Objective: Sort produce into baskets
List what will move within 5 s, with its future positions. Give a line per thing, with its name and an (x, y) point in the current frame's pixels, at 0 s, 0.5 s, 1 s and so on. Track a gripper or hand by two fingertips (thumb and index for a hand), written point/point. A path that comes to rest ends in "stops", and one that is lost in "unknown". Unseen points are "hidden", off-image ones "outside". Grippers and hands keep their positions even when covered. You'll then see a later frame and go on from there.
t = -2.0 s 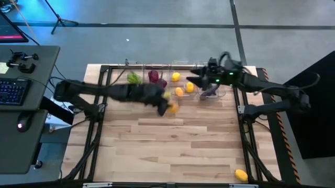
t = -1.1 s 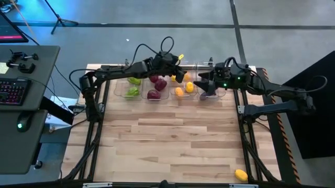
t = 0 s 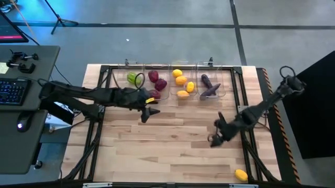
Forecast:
yellow lemon: (241, 175) (241, 175) (241, 175) (241, 175) (241, 175) (241, 175) (241, 175) (242, 174) hidden (182, 76) (182, 76)
robot's left gripper: (159, 103)/(161, 111) (156, 103)/(158, 111) (154, 105)/(158, 112) (155, 110)/(158, 117) (154, 110)/(157, 117) (154, 110)/(157, 117) (154, 109)/(157, 116) (150, 108)/(153, 115) (141, 90)/(143, 96) (140, 93)/(141, 99) (134, 84)/(134, 90)
robot's right gripper: (210, 145)/(217, 142) (226, 166)/(238, 161) (230, 174)/(241, 167) (227, 173)/(237, 165) (231, 170)/(240, 160) (236, 177)/(245, 166) (237, 183)/(245, 171) (239, 174)/(242, 170) (196, 126)/(200, 121) (178, 75)/(182, 73) (178, 75)/(184, 70)

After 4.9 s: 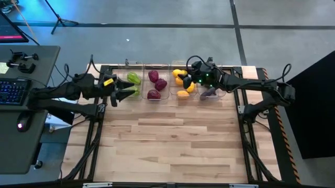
yellow lemon: (183, 75) (178, 84) (176, 87) stops
robot's left gripper: (135, 85)/(135, 91) (131, 84)/(131, 91) (134, 89)/(134, 96) (129, 91)/(129, 96) (129, 92)/(130, 95) (129, 93)/(130, 95) (130, 94)/(131, 98) (130, 94)/(131, 98) (130, 94)/(131, 97) (130, 94)/(131, 97) (131, 95)/(132, 102)
robot's right gripper: (178, 74)/(183, 71) (177, 69)/(184, 63) (201, 83)/(204, 74) (206, 88)/(210, 81) (211, 99)/(212, 92) (219, 99)/(217, 92) (215, 105)/(212, 96) (210, 109)/(209, 101) stops

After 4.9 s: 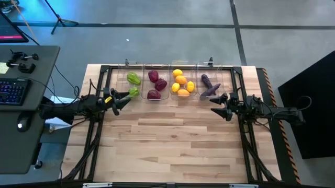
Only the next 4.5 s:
human hand: outside outside outside outside (1, 155)/(6, 148) (7, 139)/(14, 130) (14, 123)/(23, 111) stops

